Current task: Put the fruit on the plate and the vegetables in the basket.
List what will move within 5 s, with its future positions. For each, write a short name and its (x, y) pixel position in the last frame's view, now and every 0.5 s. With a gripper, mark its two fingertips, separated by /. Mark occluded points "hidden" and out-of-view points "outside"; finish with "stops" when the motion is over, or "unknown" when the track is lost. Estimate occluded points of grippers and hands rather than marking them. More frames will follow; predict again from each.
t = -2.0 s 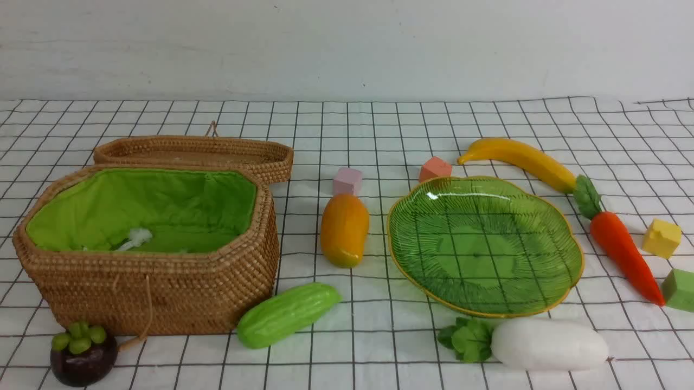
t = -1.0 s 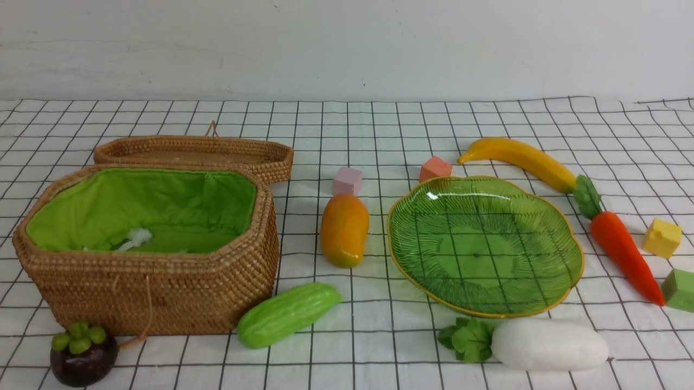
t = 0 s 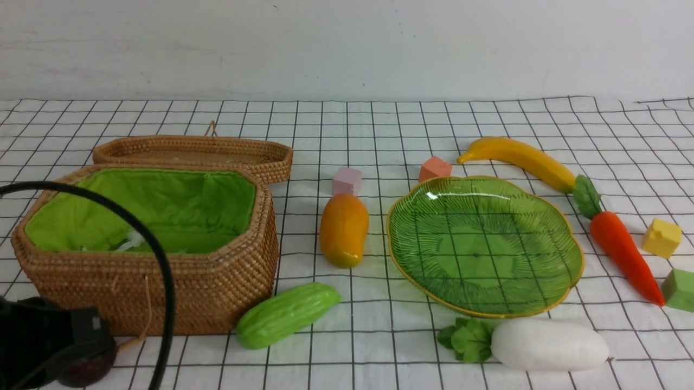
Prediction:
dark purple mangosteen: (83, 354) (83, 354) (83, 354) (83, 354) (83, 354) (83, 354) (88, 353) (89, 354) (61, 363) (124, 307) (302, 246)
robot's left gripper: (100, 339)/(100, 339) (99, 337)/(99, 337) (79, 344)/(79, 344) (22, 347)/(23, 347) (27, 373)/(67, 370) (28, 370)/(101, 370) (47, 348)/(115, 357) (68, 359)/(120, 372) (18, 375)/(78, 386) outside (253, 227)/(295, 256)

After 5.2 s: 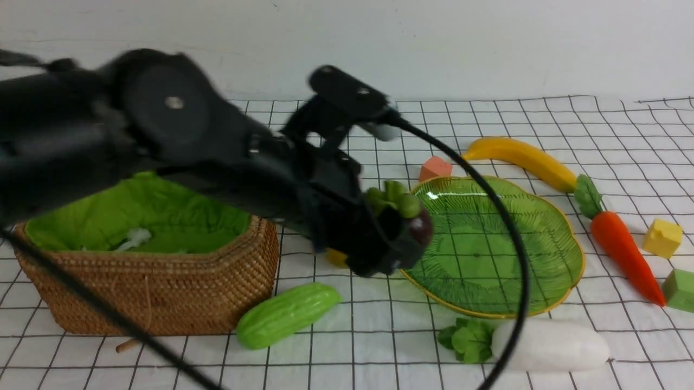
dark purple mangosteen: (403, 220) (478, 235) (501, 260) (536, 268) stops
green cucumber: (288, 314) (288, 314) (288, 314) (288, 314) (288, 314) (284, 318) (240, 258) (167, 195) (130, 215) (150, 242) (150, 242)
robot's left gripper: (372, 222)/(410, 258) (468, 218)/(501, 248) (465, 223)/(504, 259) (352, 218)/(352, 218) (311, 283)/(331, 313) (303, 297)/(321, 330) (326, 260)/(346, 299) (162, 163)/(173, 200) (133, 138)/(155, 194) (341, 229)/(347, 231) (328, 206)/(375, 228)

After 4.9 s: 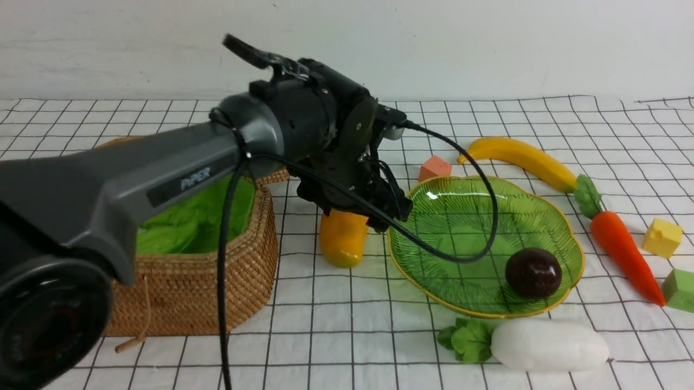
orange mango: (344, 230) (338, 230) (435, 214) (481, 235) (495, 240) stops
white radish with leaves: (528, 343) (528, 343) (528, 343) (528, 343) (528, 343) (528, 343) (528, 343) (528, 345) (524, 346) (395, 273) (235, 180)
robot's left gripper: (336, 206)/(381, 225) (324, 225)/(360, 242) (415, 171)/(449, 203) (473, 207)/(503, 246) (435, 107)/(447, 112) (214, 237)/(214, 237) (110, 382)/(110, 382) outside outside outside (2, 285)/(3, 285)
robot's right gripper: outside outside outside outside outside (613, 296)/(624, 286) (628, 373)/(643, 337) (560, 372)/(577, 315) (558, 388)/(566, 342) outside/(567, 373) (305, 221)/(334, 168)

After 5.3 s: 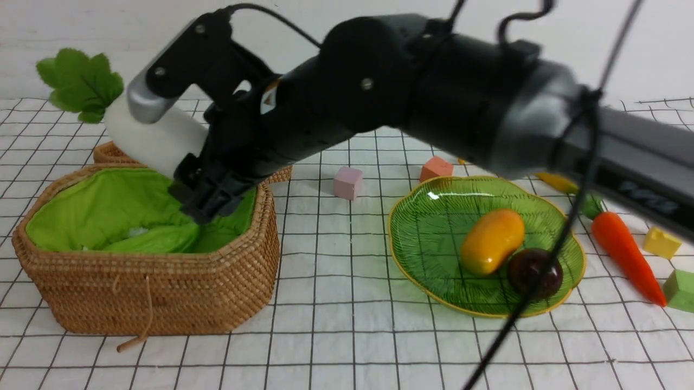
white radish with leaves: (139, 125) (150, 177) (160, 229) (165, 250) stops
orange carrot with leaves: (619, 243) (619, 243) (619, 243) (619, 243) (619, 239) (418, 122) (134, 116) (127, 237) stops
robot's left gripper: outside outside (108, 311)/(108, 311) (155, 374)/(155, 374) (156, 374)/(156, 374) (75, 288)/(75, 288) outside outside (73, 214)/(73, 214) (71, 193)/(71, 194) (78, 201)/(79, 201)
robot's right gripper: (176, 194)/(206, 150) (201, 206)/(232, 150) (554, 91)/(561, 87) (624, 240)/(663, 237) (598, 262)/(620, 259) (467, 107)/(488, 101) (140, 151)/(161, 126) (185, 166)/(217, 122) (557, 117)/(580, 109) (541, 165)/(571, 156) (532, 184)/(551, 179)

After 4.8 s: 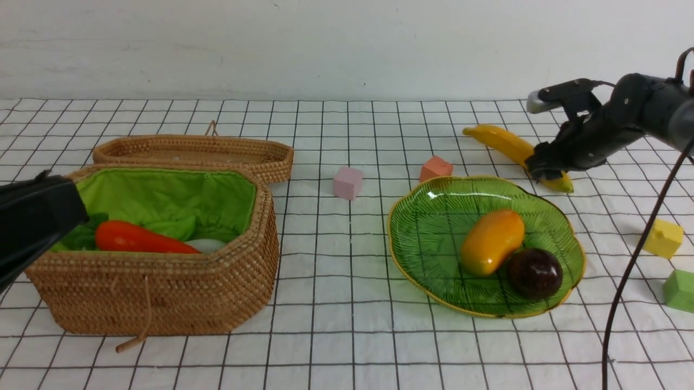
yellow banana: (520, 154) (514, 158) (507, 131) (471, 190) (479, 203) stops
robot's left gripper: (75, 197)/(75, 198) (80, 203)/(81, 203) (78, 200)/(78, 200) (79, 207)/(80, 207) (74, 209)/(75, 210) (2, 366)/(2, 366) outside outside outside outside outside
robot's right gripper: (532, 175)/(559, 166) (536, 184)/(554, 178) (548, 156)/(558, 140) (506, 200)/(511, 178) (533, 159)/(554, 124) (693, 278)/(693, 277) outside outside outside stops

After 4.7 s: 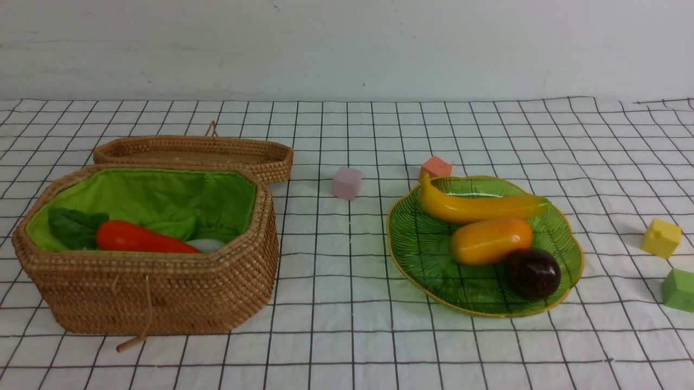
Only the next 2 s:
robot's left gripper: outside (31, 388)/(33, 388) outside stops

